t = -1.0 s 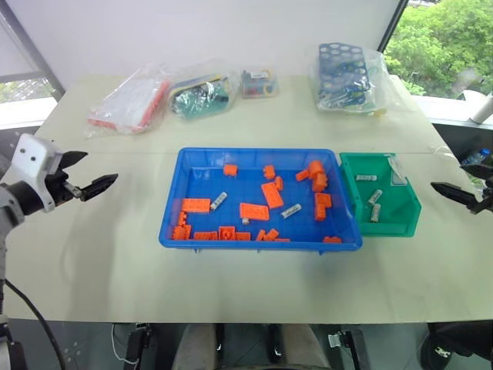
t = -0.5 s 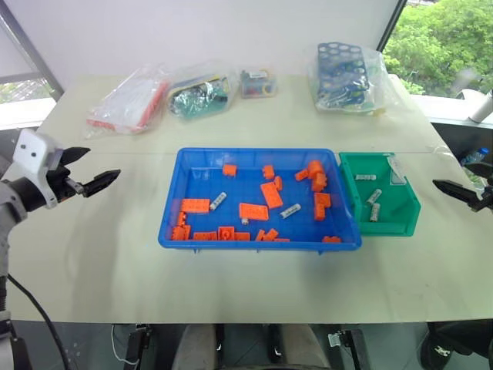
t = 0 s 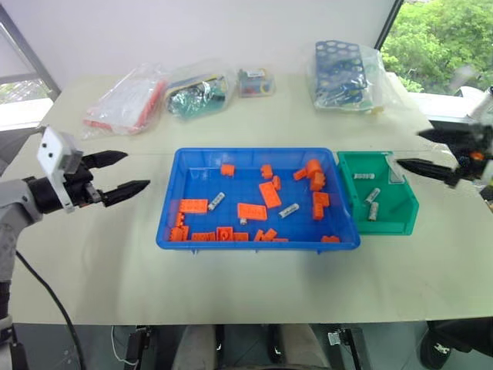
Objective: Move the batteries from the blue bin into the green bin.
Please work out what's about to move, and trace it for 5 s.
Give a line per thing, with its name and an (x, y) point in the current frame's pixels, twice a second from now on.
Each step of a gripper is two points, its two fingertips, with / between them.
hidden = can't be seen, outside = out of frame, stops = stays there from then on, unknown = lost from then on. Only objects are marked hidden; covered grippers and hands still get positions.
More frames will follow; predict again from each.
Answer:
white battery: (216, 201) (214, 201) (212, 201) (209, 202) (220, 165) (368, 160) (361, 203) hidden hidden hidden (366, 204)
large flat orange brick: (252, 211) (250, 211) (250, 211) (249, 211) (251, 211) (254, 211) (254, 211) (257, 210) (253, 203) (226, 182) (200, 202)
white battery: (374, 211) hidden (368, 208) (364, 207) hidden (372, 211) (376, 214) (380, 216) hidden hidden (380, 216)
left gripper: (128, 155)/(150, 181) (155, 180)/(169, 214) (156, 187)/(171, 223) (155, 176)/(173, 212) (169, 169)/(185, 203) (193, 166)/(205, 200) (196, 164)/(208, 199) (198, 167)/(210, 204) (194, 167)/(207, 203) (194, 164)/(207, 200) (198, 162)/(210, 199)
right gripper: (417, 133)/(396, 160) (236, 145)/(233, 182) (223, 183)/(217, 211) (211, 192)/(210, 207) (223, 167)/(223, 173) (372, 166)/(367, 171) (359, 135)/(345, 151) (269, 180)/(260, 213) (254, 190)/(249, 217) (229, 169)/(221, 187) (222, 178)/(207, 202)

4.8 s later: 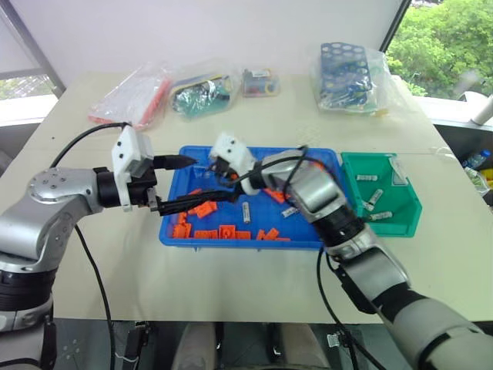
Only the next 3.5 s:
white battery: (366, 204) hidden hidden (368, 206) (362, 210) (358, 215) stops
white battery: (246, 212) (244, 213) (246, 210) (309, 172) hidden hidden hidden (356, 188)
white battery: (291, 210) hidden hidden (293, 210) (291, 210) (290, 210) (309, 188) (329, 166)
left gripper: (197, 161)/(208, 198) (200, 164)/(213, 199) (202, 165)/(214, 200) (204, 167)/(215, 204) (215, 168)/(223, 206) (223, 169)/(230, 207) (218, 173)/(225, 210) (213, 177)/(220, 214)
right gripper: (206, 169)/(193, 196) (246, 193)/(229, 212) (249, 205)/(242, 213) (311, 171)/(306, 176) (322, 159)/(314, 174) (294, 183)/(291, 209) (313, 173)/(309, 190) (331, 162)/(327, 171)

